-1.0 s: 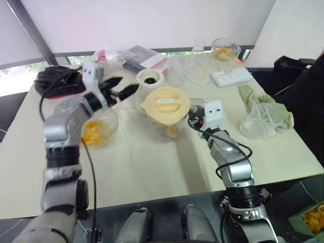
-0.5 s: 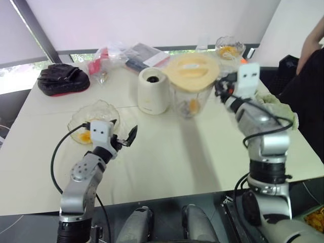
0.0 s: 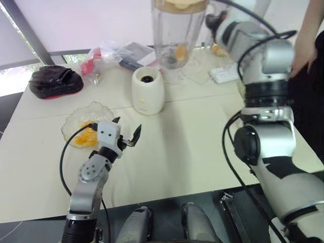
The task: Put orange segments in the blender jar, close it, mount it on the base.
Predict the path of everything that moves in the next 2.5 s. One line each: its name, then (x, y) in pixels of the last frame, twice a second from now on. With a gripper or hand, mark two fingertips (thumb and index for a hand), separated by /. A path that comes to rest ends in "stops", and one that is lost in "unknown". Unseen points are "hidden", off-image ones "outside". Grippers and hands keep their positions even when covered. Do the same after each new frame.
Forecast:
clear blender jar with yellow lid: (178, 26) (153, 35) (143, 39) (141, 44) stops
left gripper: (120, 117)/(141, 124) (112, 119)/(134, 125) (110, 119)/(132, 126) (112, 120)/(134, 127) (114, 120)/(136, 127) (115, 119)/(137, 127)
right gripper: (206, 21)/(216, 17) (176, 32)/(184, 28) (166, 38)/(174, 34) (163, 45)/(172, 41) (163, 57)/(174, 51) (163, 72)/(176, 63)
human hand: (308, 72)/(291, 78) (318, 69)/(315, 77) (308, 64)/(307, 70) (307, 63)/(308, 69) (301, 64)/(302, 70) (300, 67)/(299, 74)

